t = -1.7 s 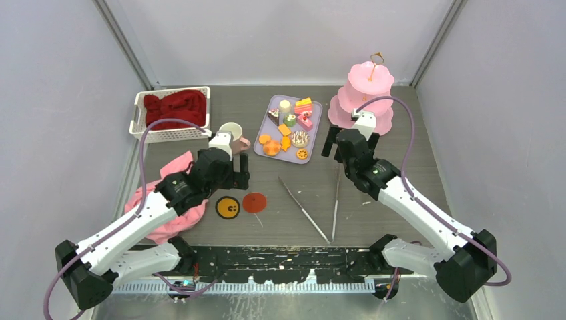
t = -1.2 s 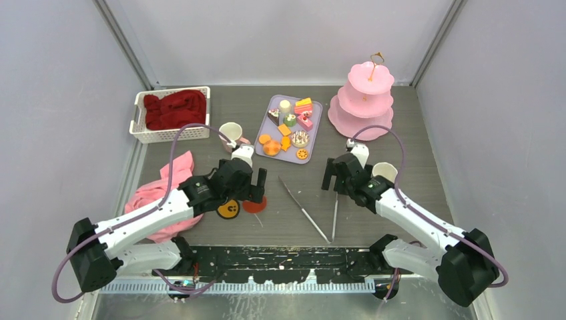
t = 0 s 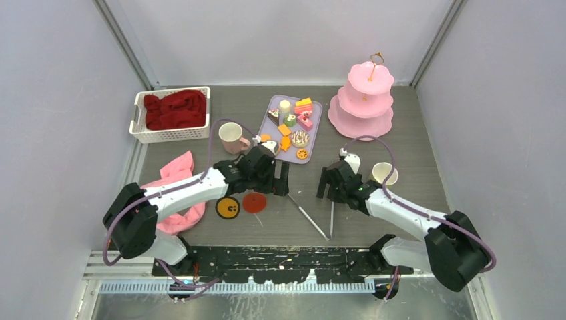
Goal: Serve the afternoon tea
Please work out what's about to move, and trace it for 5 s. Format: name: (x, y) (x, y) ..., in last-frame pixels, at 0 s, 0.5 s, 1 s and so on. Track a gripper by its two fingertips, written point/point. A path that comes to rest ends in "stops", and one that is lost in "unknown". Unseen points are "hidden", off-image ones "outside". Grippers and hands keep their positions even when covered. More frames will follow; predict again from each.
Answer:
metal tongs: (319, 204) (319, 204) (319, 203) (316, 198) (317, 197) (321, 200) (324, 201) (325, 201) (325, 201) (325, 201) (326, 194)
robot's left gripper: (263, 186)/(287, 190) (262, 181)/(286, 184) (263, 180)/(287, 184) (263, 181)/(287, 185) (263, 181)/(287, 185) (262, 180)/(286, 185) (257, 175)/(281, 180) stops
robot's right gripper: (320, 192)/(342, 196) (309, 209)/(333, 208) (309, 223)/(335, 219) (305, 214)/(330, 212) (315, 214)/(324, 213) (321, 218)/(326, 217) (311, 209)/(337, 207) (314, 201)/(341, 201) (315, 209)/(341, 209) (317, 206)/(338, 206) (325, 206)/(331, 206)

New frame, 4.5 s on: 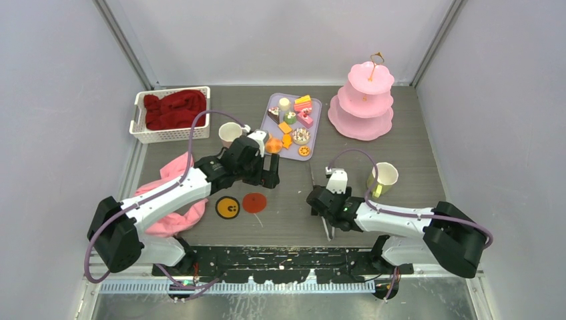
metal tongs: (325, 201) (326, 193) (324, 176) (322, 158) (321, 159) (319, 162) (316, 165) (316, 165) (320, 164) (322, 159) (324, 149)
small round orange cookie: (304, 151) (304, 151) (304, 151) (304, 151) (304, 151) (304, 151) (303, 151) (302, 151) (306, 147) (309, 140) (310, 128)
robot's left gripper: (254, 174)/(278, 180) (253, 173)/(278, 179) (246, 166)/(272, 171) (242, 163)/(268, 167) stops
robot's right gripper: (317, 205)/(337, 206) (325, 205)/(331, 205) (318, 169)/(324, 168) (318, 161)/(327, 159) (317, 163)/(328, 161) (315, 169)/(325, 166) (311, 171)/(322, 168) (312, 172)/(323, 169) (316, 171)/(326, 168) (319, 167)/(330, 164) (319, 151)/(330, 148)

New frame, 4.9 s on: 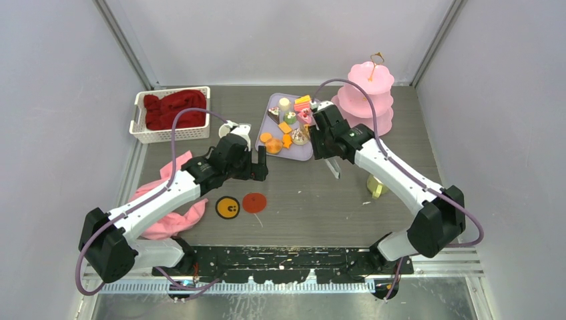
metal tongs: (322, 150) (338, 138) (351, 127) (353, 120) (353, 119) (358, 123) (332, 146) (318, 158) (315, 157) stops
small round orange cookie: (308, 130) (328, 117) (344, 106) (348, 101) stops
robot's right gripper: (318, 152)/(329, 149) (341, 138)/(352, 137) (346, 127)/(357, 127) (349, 124)/(360, 125) (348, 121)/(362, 123) (353, 125)/(367, 127) (342, 144)/(354, 144) (316, 166)/(327, 164) (313, 165)/(324, 163) (309, 160)/(321, 157) (309, 159)/(319, 157)

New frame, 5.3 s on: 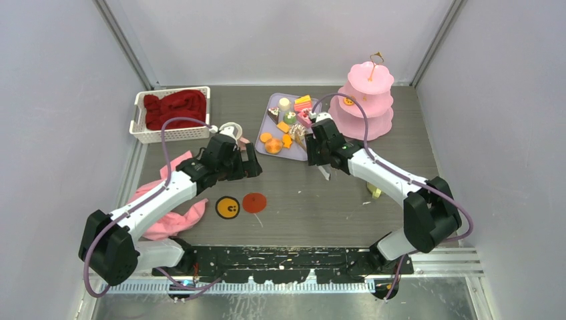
metal tongs: (313, 153) (317, 153) (331, 121) (353, 97) (362, 97) (365, 98) (370, 100) (374, 111) (329, 136) (319, 134) (317, 130)
white sprinkled donut: (298, 132) (300, 130) (314, 88) (340, 63) (353, 68) (358, 72) stops
robot's right gripper: (309, 158)/(320, 156) (313, 158)/(323, 156) (321, 128)/(332, 126) (352, 100)/(364, 100) (359, 102)/(370, 103) (361, 104)/(372, 105) (363, 100)/(379, 102) (365, 113)/(380, 114) (314, 153)/(326, 149) (318, 136)/(330, 134) (315, 137)/(326, 134)

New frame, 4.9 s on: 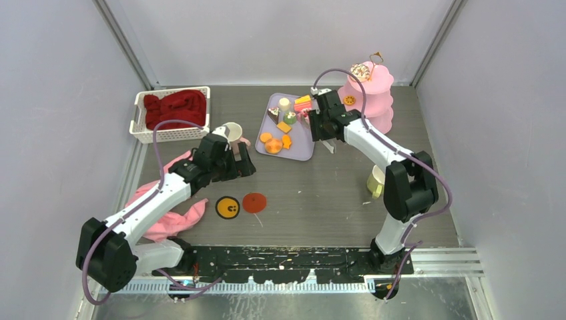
metal tongs: (317, 130) (317, 130) (326, 133) (322, 133) (319, 133) (318, 134) (317, 136) (318, 134) (319, 134) (323, 134) (314, 150)
robot's right gripper: (315, 137)/(326, 134) (315, 138)/(325, 136) (322, 135)/(331, 134) (321, 142)/(329, 140) (317, 140)/(327, 138) (316, 140)/(327, 138) (315, 143)/(325, 140) (314, 144)/(325, 142) (316, 144)/(325, 141) (320, 137)/(328, 135) (311, 157)/(320, 155)

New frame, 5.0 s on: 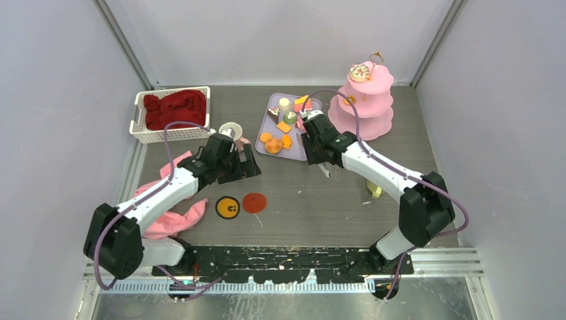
metal tongs: (314, 150) (313, 148) (312, 145) (315, 139) (339, 124) (412, 82) (407, 83) (397, 86) (392, 89) (398, 95) (407, 101)
pink cake slice: (302, 123) (302, 123) (301, 121) (304, 112) (326, 88) (416, 39) (404, 46) (386, 55) (377, 63) (376, 68) (376, 69)
robot's right gripper: (311, 157)/(320, 155) (310, 157)/(321, 154) (309, 150)/(316, 148) (312, 144)/(317, 143) (334, 124)/(340, 123) (407, 86)/(414, 88) (400, 93)/(407, 95) (392, 93)/(398, 94) (389, 96)/(395, 97) (386, 97)/(397, 99) (397, 103)/(410, 105)

